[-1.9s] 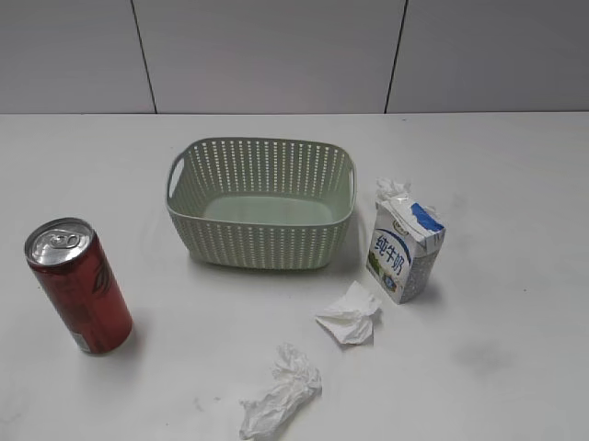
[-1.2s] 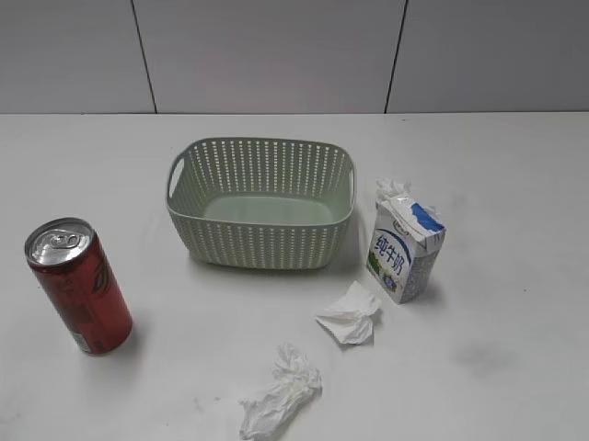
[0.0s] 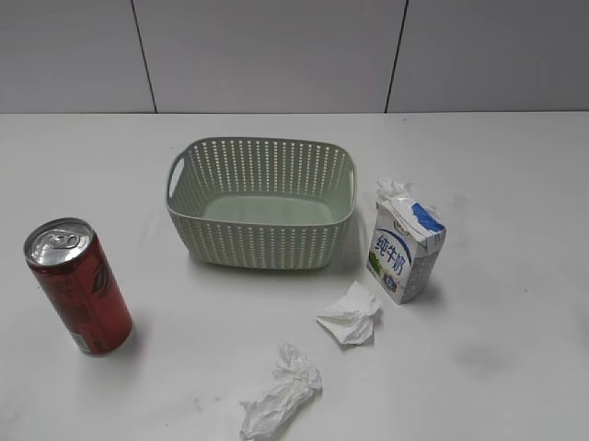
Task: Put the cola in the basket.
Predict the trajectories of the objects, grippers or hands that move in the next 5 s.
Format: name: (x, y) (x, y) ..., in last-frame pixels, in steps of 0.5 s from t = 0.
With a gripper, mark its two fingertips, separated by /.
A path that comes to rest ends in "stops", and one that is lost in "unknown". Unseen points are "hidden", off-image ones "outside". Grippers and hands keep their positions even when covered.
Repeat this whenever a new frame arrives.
red cola can: (80, 287) (80, 287) (80, 287) (80, 287) (80, 287) (80, 287) (80, 287) (79, 286) (82, 285) (73, 262) (137, 177)
robot's right gripper: outside (581, 69)/outside (485, 69)/(527, 56) (274, 131)/(312, 101) (18, 229)/(67, 165) (5, 258)/(49, 202) (41, 276)/(78, 221) (49, 297)/(84, 243) (52, 294)/(83, 248) (47, 279)/(79, 233) (93, 151)/(129, 116)

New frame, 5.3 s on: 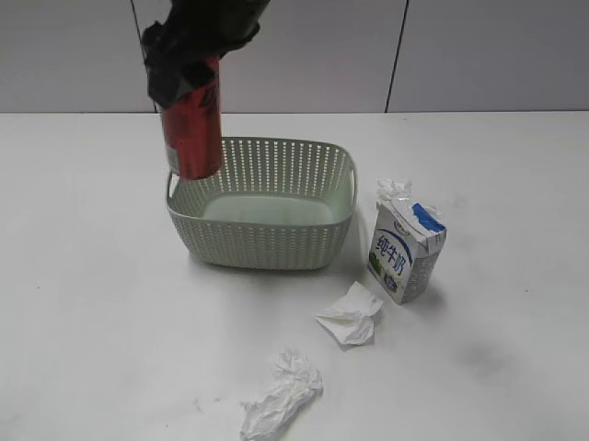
red cola can: (190, 115) (251, 103) (273, 142) (269, 165) (269, 168) stops
robot's right gripper: (164, 97)/(198, 69) (236, 74)/(267, 51) (255, 131)/(283, 109) (251, 164)/(279, 144) (244, 177)/(280, 154) (220, 86)/(263, 66) (341, 14)/(388, 10) outside (573, 12)/outside outside outside

